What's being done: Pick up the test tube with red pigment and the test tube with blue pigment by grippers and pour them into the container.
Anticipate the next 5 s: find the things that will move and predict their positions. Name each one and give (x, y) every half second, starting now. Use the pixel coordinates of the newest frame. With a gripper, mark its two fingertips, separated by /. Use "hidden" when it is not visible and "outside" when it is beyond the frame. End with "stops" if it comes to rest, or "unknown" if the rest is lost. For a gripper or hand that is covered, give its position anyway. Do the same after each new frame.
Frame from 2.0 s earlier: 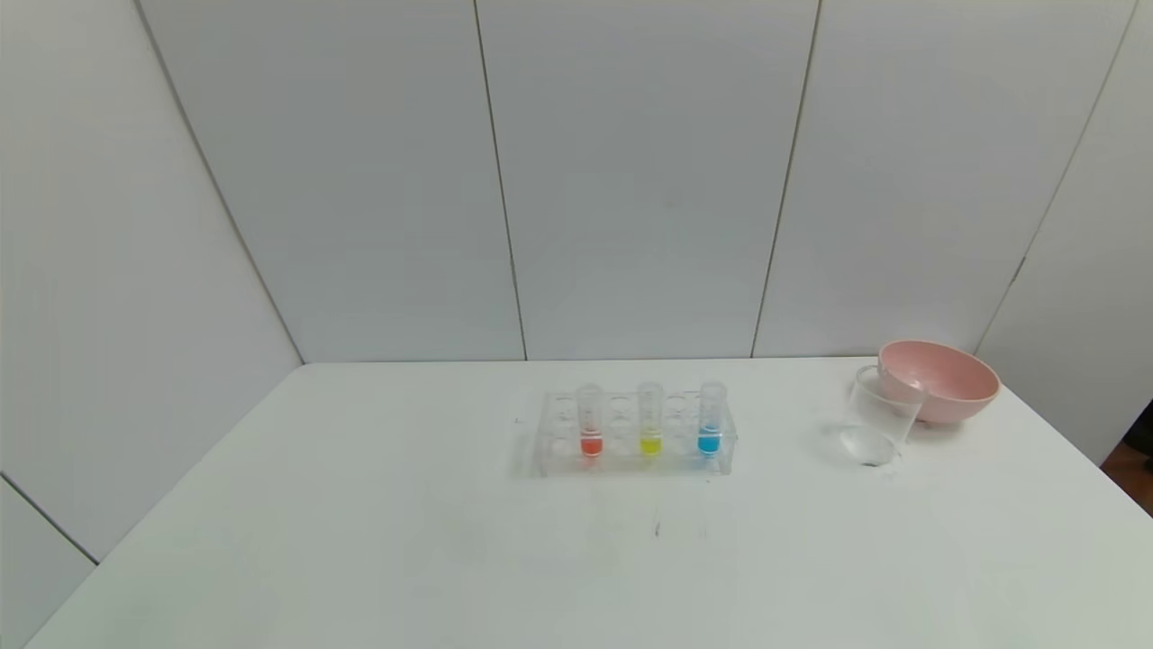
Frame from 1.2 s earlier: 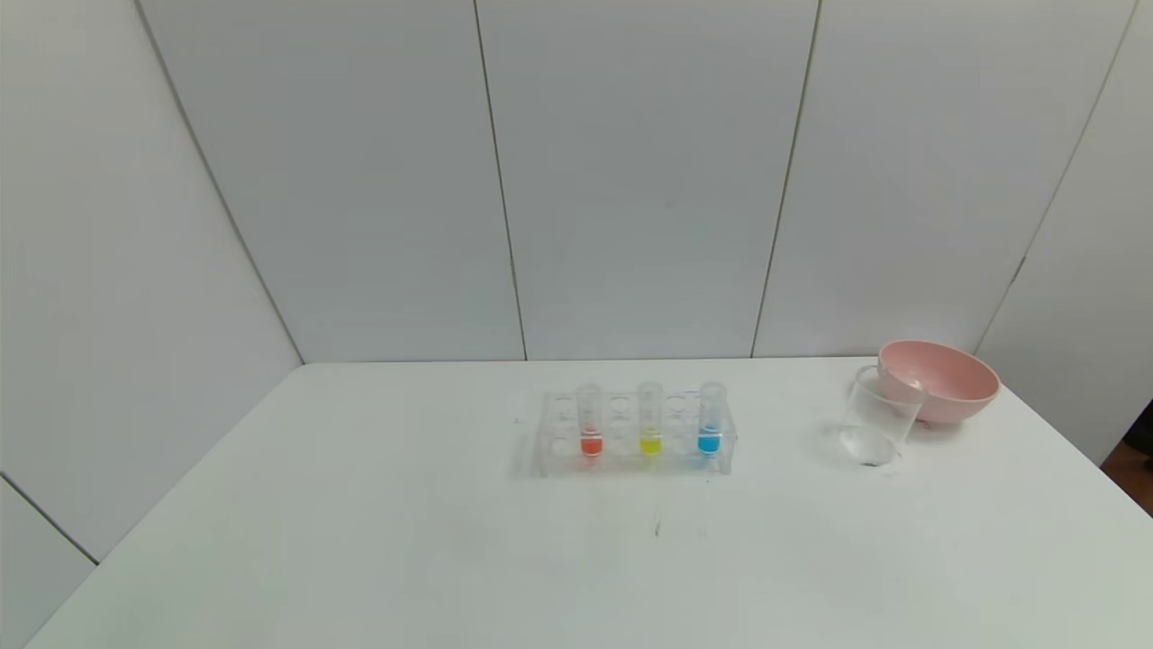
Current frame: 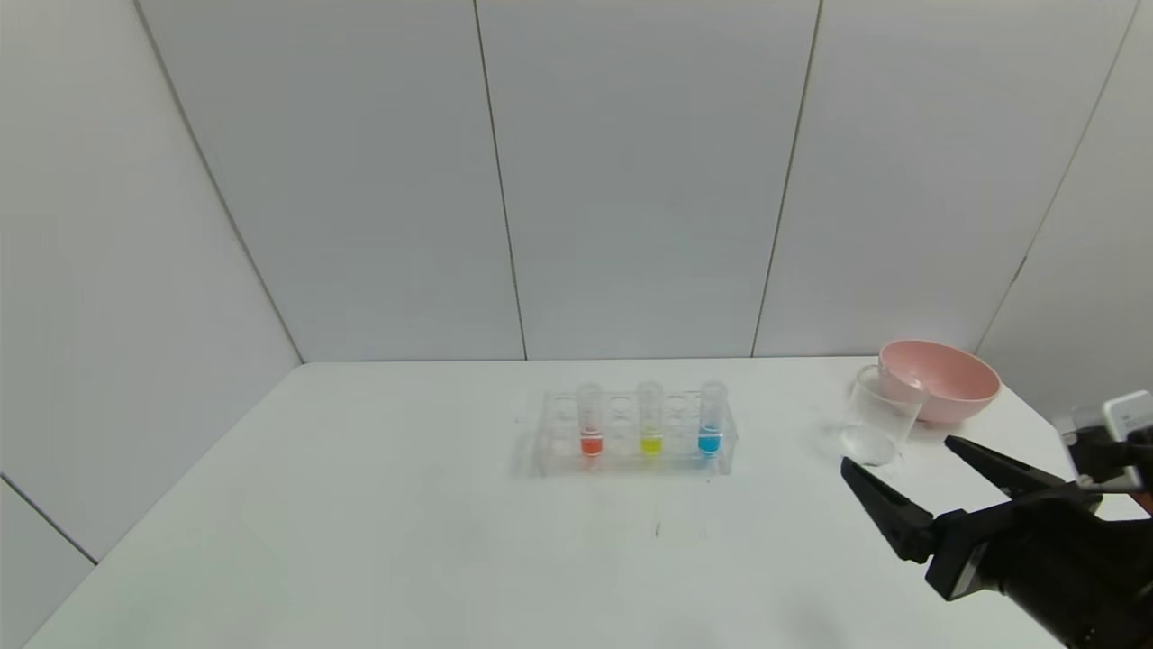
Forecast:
robot's right gripper: (853, 463)/(953, 442) (762, 511)/(862, 481) (668, 509)/(762, 480) (594, 496)/(682, 470) (560, 451)/(642, 432) (563, 409)/(638, 396) (562, 403)/(635, 391) (582, 393)/(615, 388) (589, 392)/(608, 388) (592, 360)/(612, 356) (594, 324)/(616, 321)

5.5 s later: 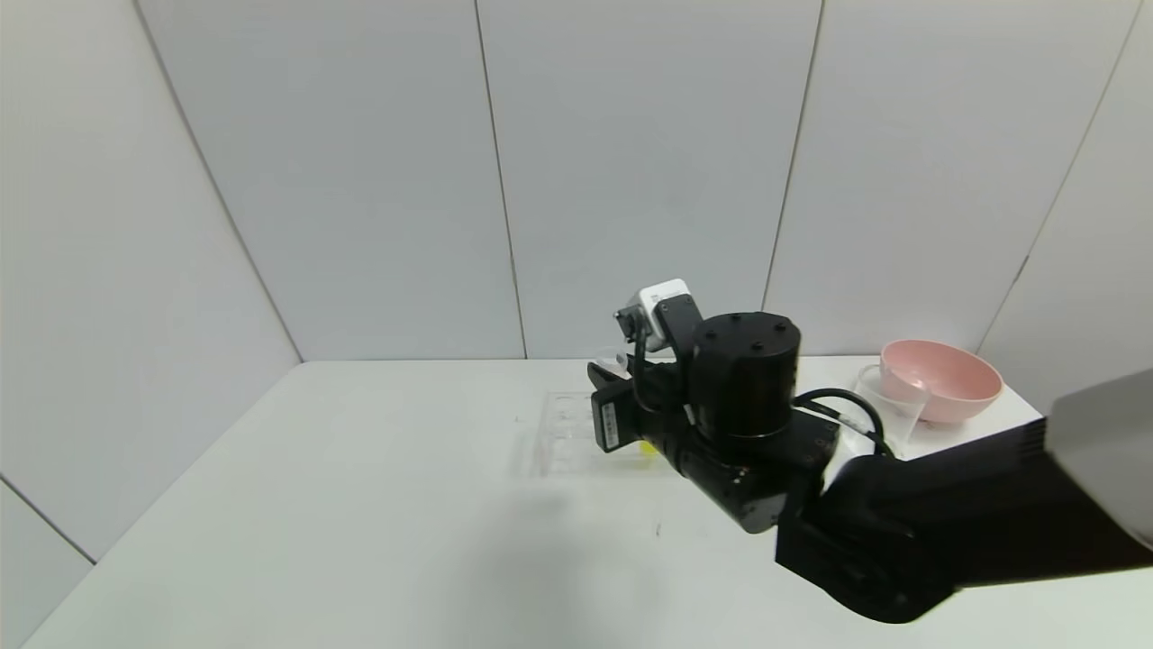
test tube with red pigment: (620, 400) (760, 394) (881, 391) (951, 371) (993, 345) (1006, 362) (996, 364) (979, 366) (978, 368) (976, 374) (975, 377)
robot's right gripper: (602, 364)/(624, 357) (749, 381)/(766, 370) (872, 361)/(888, 349) (942, 341)/(956, 331) (974, 313)/(987, 305) (984, 335)/(995, 325) (965, 346)/(972, 334) (952, 355)/(956, 339) (947, 363)/(949, 345) (937, 370)/(939, 353) (935, 377)/(936, 359)

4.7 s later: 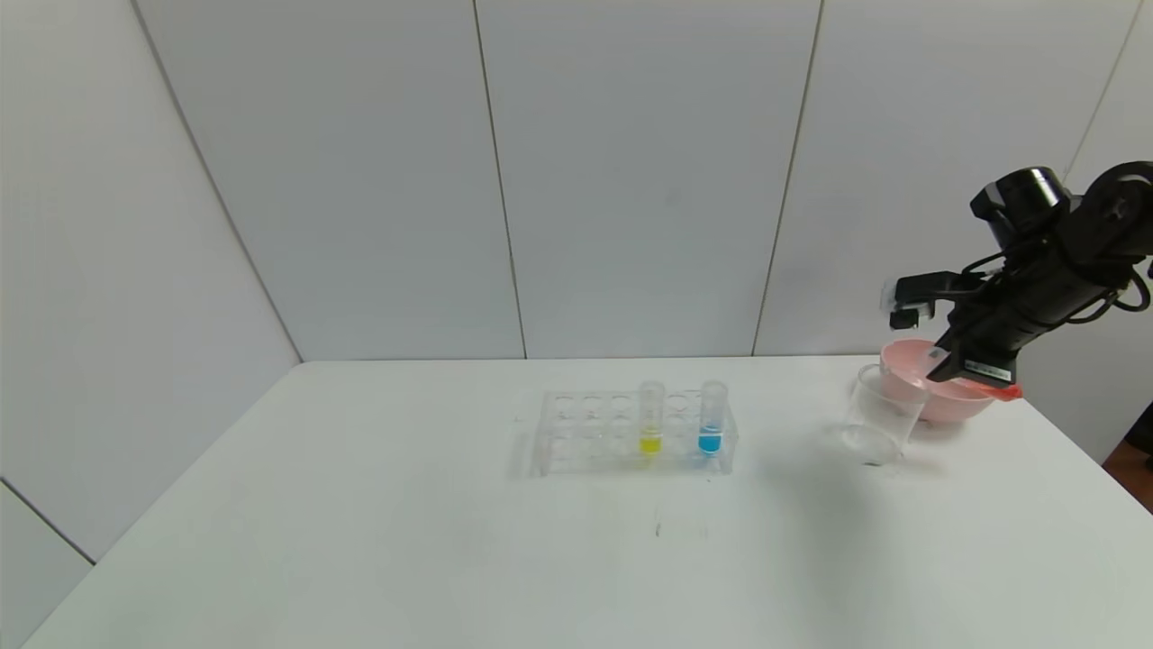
test tube with red pigment: (975, 377) (975, 378) (975, 378) (975, 378) (976, 372) (977, 364) (968, 361) (932, 356) (905, 329) (919, 298) (937, 307)
robot's right gripper: (935, 374)/(936, 357) (941, 379)/(941, 361) (936, 382)/(936, 363) (937, 385)/(936, 366) (941, 380)/(938, 361) (941, 371)/(937, 351) (941, 367)/(937, 347) (894, 363)/(896, 345) (877, 311)/(886, 298) (898, 250)/(911, 244) (939, 275)/(953, 270)

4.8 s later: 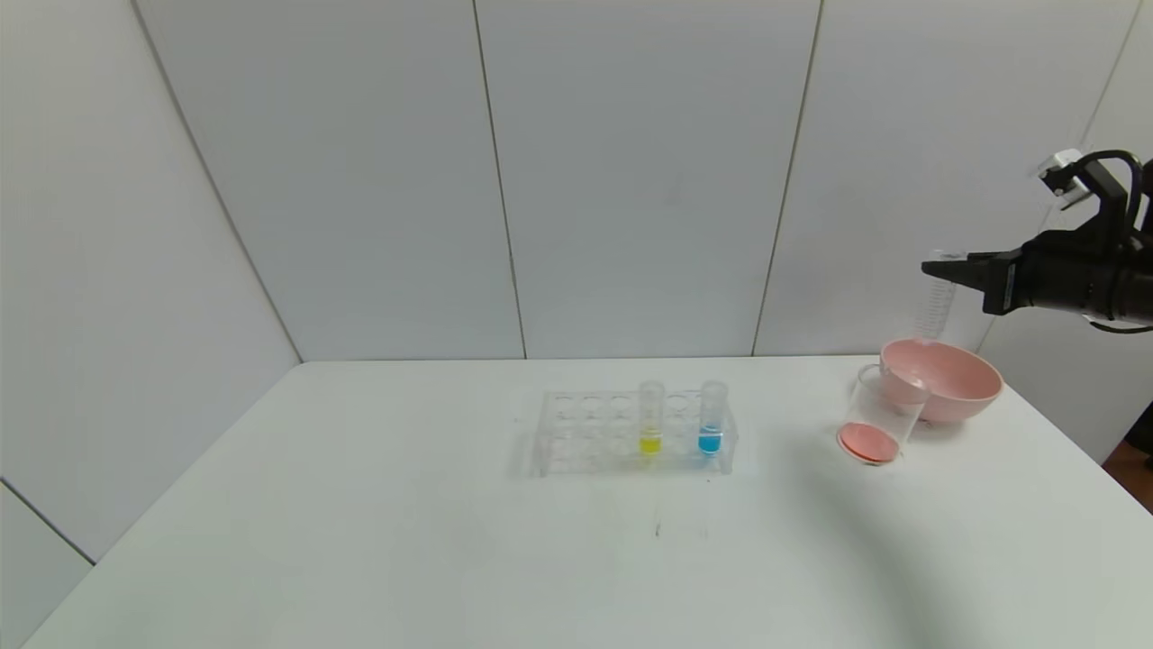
test tube with red pigment: (935, 299) (940, 318) (961, 314) (966, 314) (947, 339) hidden hidden hidden hidden (928, 380) (928, 380)
robot's right gripper: (927, 265)/(941, 260) (939, 289)/(954, 285) (961, 285)/(976, 282) (969, 282)/(985, 280) (948, 293)/(979, 289) (935, 304)/(982, 298) (905, 323)/(960, 313) (848, 369)/(930, 363) (780, 389)/(872, 385) (716, 417)/(804, 413) (693, 406)/(774, 403)

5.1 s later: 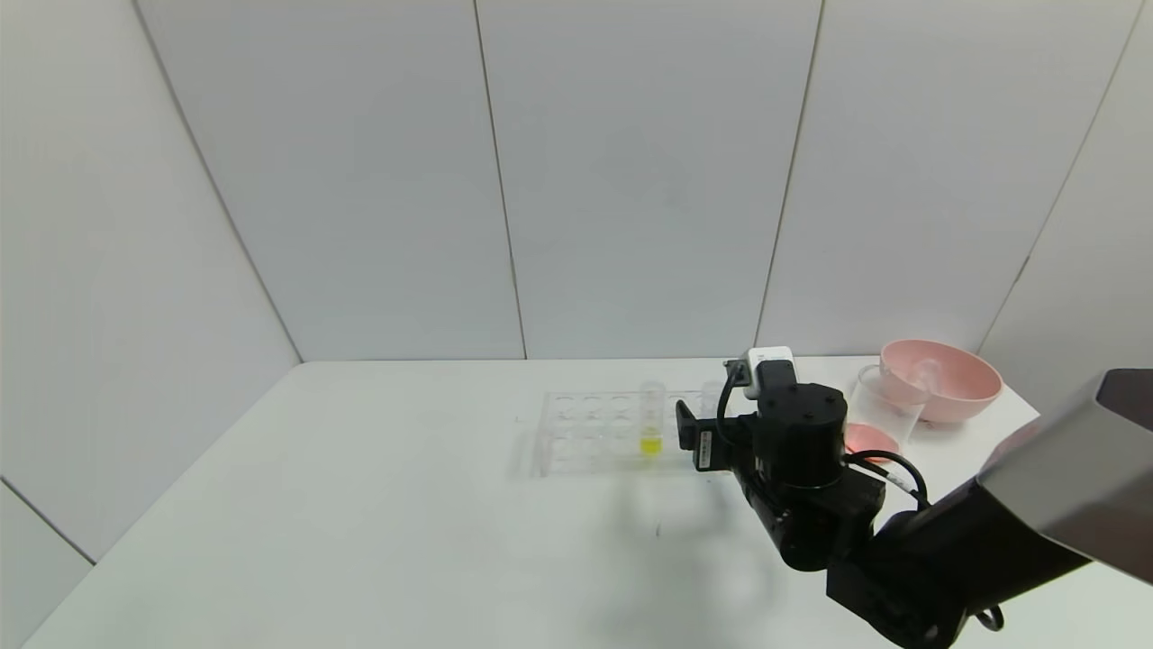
test tube with blue pigment: (712, 420) (712, 420) (712, 419) (713, 418) (720, 397) (727, 371) (744, 384) (891, 406) (1043, 406) (1037, 372) (1009, 354)
robot's right gripper: (689, 403)/(767, 399) (682, 392)/(755, 388) (691, 390)/(735, 387) (702, 387)/(725, 385) (707, 361)/(731, 360) (713, 336)/(738, 334) (717, 351)/(742, 346) (858, 381)/(876, 370) (995, 385)/(1010, 370) (1001, 363)/(1009, 343) (955, 354)/(961, 335)

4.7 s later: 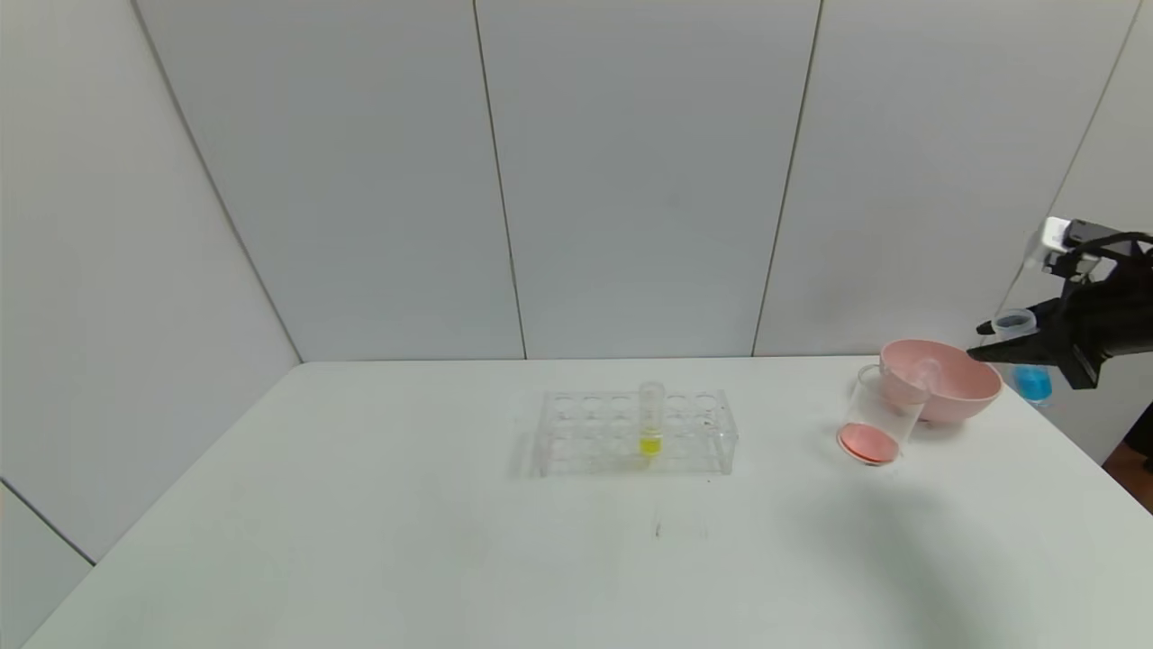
test tube with blue pigment: (1025, 357) (995, 351) (983, 350) (1002, 362) (992, 362) (981, 360) (977, 356) (981, 352) (986, 343) (987, 336) (975, 337)
robot's right gripper: (978, 352)/(986, 333) (942, 350)/(948, 332) (939, 353)/(944, 334) (957, 374)/(959, 352) (942, 375)/(942, 352) (943, 378)/(941, 355) (937, 370)/(934, 347) (945, 368)/(940, 345) (959, 357)/(951, 334) (957, 353)/(948, 330) (940, 355)/(935, 332)

